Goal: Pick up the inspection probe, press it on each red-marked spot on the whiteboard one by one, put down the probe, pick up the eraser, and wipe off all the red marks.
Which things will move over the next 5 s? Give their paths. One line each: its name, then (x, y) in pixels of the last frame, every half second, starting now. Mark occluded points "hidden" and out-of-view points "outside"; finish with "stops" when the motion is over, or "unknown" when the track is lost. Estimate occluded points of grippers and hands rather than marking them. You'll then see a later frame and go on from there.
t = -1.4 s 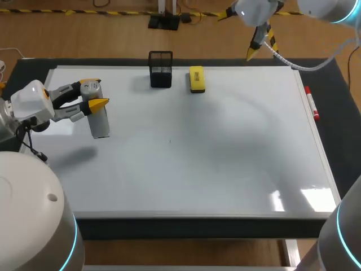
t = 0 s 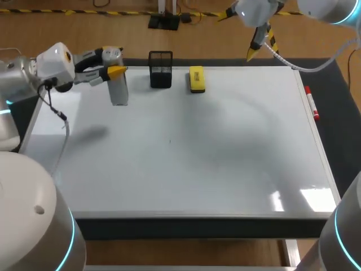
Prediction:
gray inspection probe: (116, 77) (129, 61) (142, 45) (154, 32) (159, 34) (160, 37) (159, 42) (160, 48) (160, 53) (160, 55) (161, 57)
robot's left gripper: (119, 56) (134, 31) (151, 18) (159, 12) (164, 14) (164, 17) (163, 22) (164, 28) (164, 33) (165, 36) (165, 37)

